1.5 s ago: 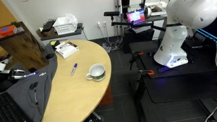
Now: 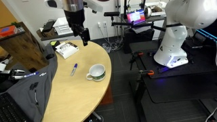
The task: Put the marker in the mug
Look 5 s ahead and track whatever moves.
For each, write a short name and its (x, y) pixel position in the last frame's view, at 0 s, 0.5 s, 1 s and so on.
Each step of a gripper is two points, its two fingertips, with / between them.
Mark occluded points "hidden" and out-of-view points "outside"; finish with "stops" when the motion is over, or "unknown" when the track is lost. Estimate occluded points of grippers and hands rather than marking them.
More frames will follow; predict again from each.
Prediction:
grey marker with blue cap: (74, 69) (74, 69) (74, 69) (74, 69) (74, 69) (74, 69) (74, 69) (74, 70) (74, 70) (77, 68) (84, 63)
gripper: (76, 36)/(85, 44) (68, 40)/(80, 47) (71, 47)/(84, 50) (68, 56)/(80, 55) (65, 65)/(76, 63) (67, 69)/(77, 68) (69, 71)/(78, 70) (72, 73)/(77, 72) (73, 73)/(75, 73) (76, 69)/(79, 68) (83, 66)/(86, 64)

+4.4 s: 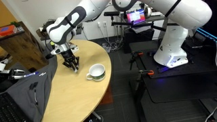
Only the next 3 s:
grey marker with blue cap: (75, 68) (83, 64) (91, 59) (94, 63) (95, 68) (98, 71) (99, 73)
gripper: (75, 71)/(78, 70) (82, 66)/(84, 65) (90, 60)/(92, 59) (94, 64)/(96, 62) (95, 68)/(97, 66) (94, 69)/(97, 67) (85, 67)/(94, 62)

